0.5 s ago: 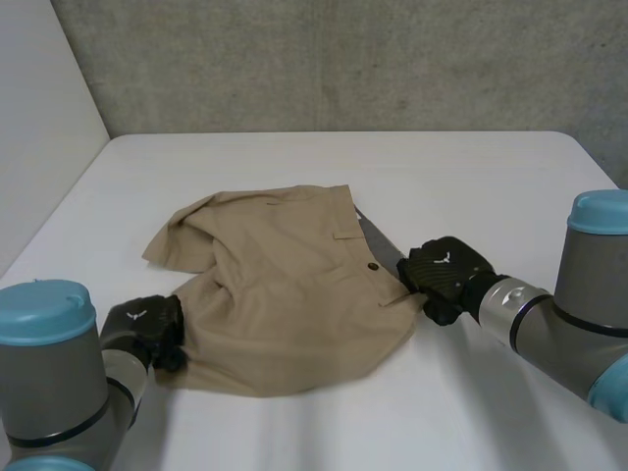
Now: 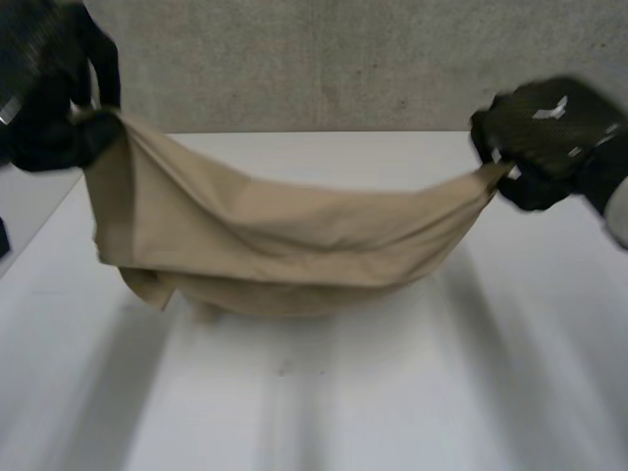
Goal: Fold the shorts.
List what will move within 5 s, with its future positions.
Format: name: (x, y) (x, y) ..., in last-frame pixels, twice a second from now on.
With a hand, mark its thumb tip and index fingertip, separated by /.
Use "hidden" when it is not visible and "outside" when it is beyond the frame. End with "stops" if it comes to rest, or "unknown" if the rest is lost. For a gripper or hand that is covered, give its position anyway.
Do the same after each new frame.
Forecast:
tan shorts: (275, 231) (289, 248) (304, 265) (319, 283) (319, 283) (319, 283) (319, 284) (319, 294) (327, 323) (337, 315) (339, 283)
left robot hand: (118, 124)/(111, 107) (156, 181)/(152, 164) (195, 237)/(193, 221) (234, 294)/(234, 278) (227, 329)/(232, 306) (221, 364)/(230, 334) (212, 396)/(225, 362) (194, 412)/(206, 384) (170, 430)/(176, 416) (181, 334)/(186, 318) (224, 224)/(231, 195)
right robot hand: (501, 184)/(489, 165) (493, 225)/(480, 207) (484, 266)/(472, 250) (476, 307)/(464, 292) (473, 304)/(462, 289) (470, 300)/(460, 285) (470, 302)/(460, 287) (479, 328)/(467, 313) (509, 362)/(489, 342) (515, 316)/(498, 297) (481, 241)/(469, 210)

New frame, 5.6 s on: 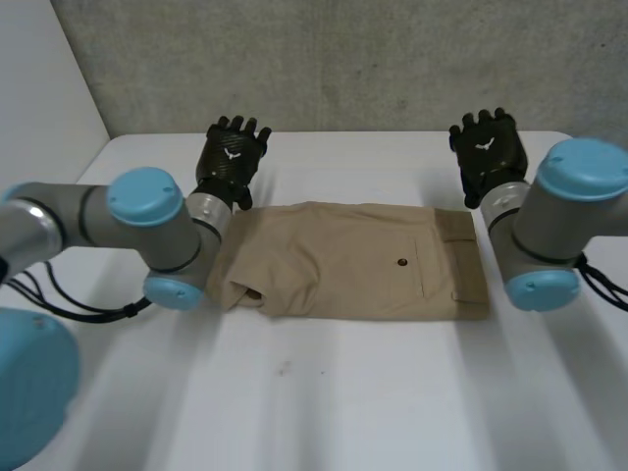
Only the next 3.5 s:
tan shorts: (349, 261) (348, 261) (346, 261) (355, 264) (368, 267) (373, 274) (355, 293) (358, 301)
left robot hand: (246, 204)/(266, 131) (230, 234)/(240, 185) (213, 263)/(214, 239) (208, 270)/(213, 229) (207, 272)/(217, 202) (217, 267)/(233, 173) (276, 261)/(288, 170) (318, 345)/(315, 272)
right robot hand: (471, 203)/(454, 130) (467, 255)/(453, 195) (464, 307)/(453, 260) (425, 302)/(413, 265) (377, 284)/(363, 255) (348, 265)/(330, 229) (391, 260)/(363, 174) (418, 319)/(385, 252)

